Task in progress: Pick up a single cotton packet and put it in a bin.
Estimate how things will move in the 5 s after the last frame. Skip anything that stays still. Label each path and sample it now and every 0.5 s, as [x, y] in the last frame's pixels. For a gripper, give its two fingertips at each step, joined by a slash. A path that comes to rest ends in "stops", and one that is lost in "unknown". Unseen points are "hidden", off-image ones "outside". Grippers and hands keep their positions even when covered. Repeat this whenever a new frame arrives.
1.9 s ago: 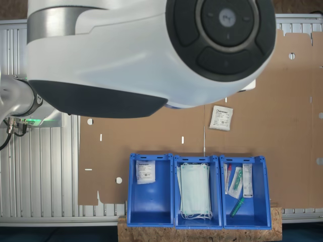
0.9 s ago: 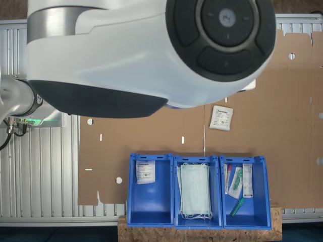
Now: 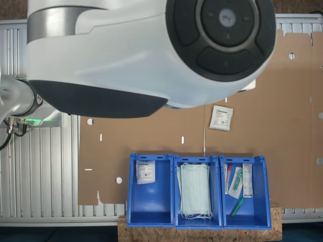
gripper: [186, 89]/[144, 94] [186, 89]/[144, 94] [186, 89]/[144, 94] [188, 90]/[146, 95] [199, 97]/[161, 101] [220, 110]/[184, 112] [237, 119]/[202, 120] [249, 128]/[214, 129] [249, 128]/[218, 128] [248, 125]/[221, 126] [248, 119]/[222, 120]

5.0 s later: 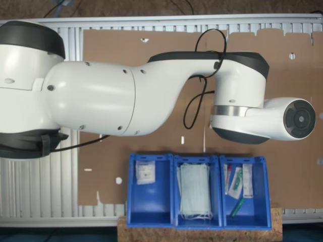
gripper: [248, 119]/[222, 120] [245, 111]/[221, 113] [238, 114]/[215, 116] [229, 123]/[207, 124] [230, 123]/[208, 124] [231, 117]/[209, 119] [231, 119]/[209, 121] [235, 124]/[213, 125] [236, 124]/[214, 125] [233, 123]/[211, 125] [233, 123]/[211, 125]

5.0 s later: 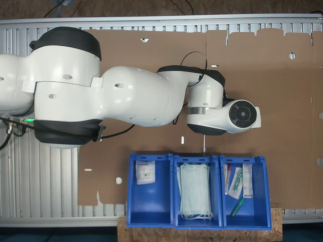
gripper: [233, 123]/[211, 125] [233, 123]/[211, 125] [233, 123]/[211, 125] [233, 123]/[211, 125] [233, 123]/[211, 125] [233, 123]/[211, 125] [233, 123]/[211, 125] [230, 123]/[214, 125] [225, 124]/[221, 124] stops

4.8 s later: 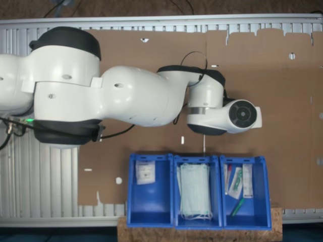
gripper: [225, 124]/[221, 124] [225, 124]/[221, 124] [212, 124]/[207, 124] [184, 137]/[180, 136] [176, 154]/[171, 154] [165, 178]/[161, 177] [158, 189]/[153, 187] [158, 189]/[153, 188] [158, 189]/[152, 187] [166, 191]/[144, 185] [168, 191]/[143, 185]

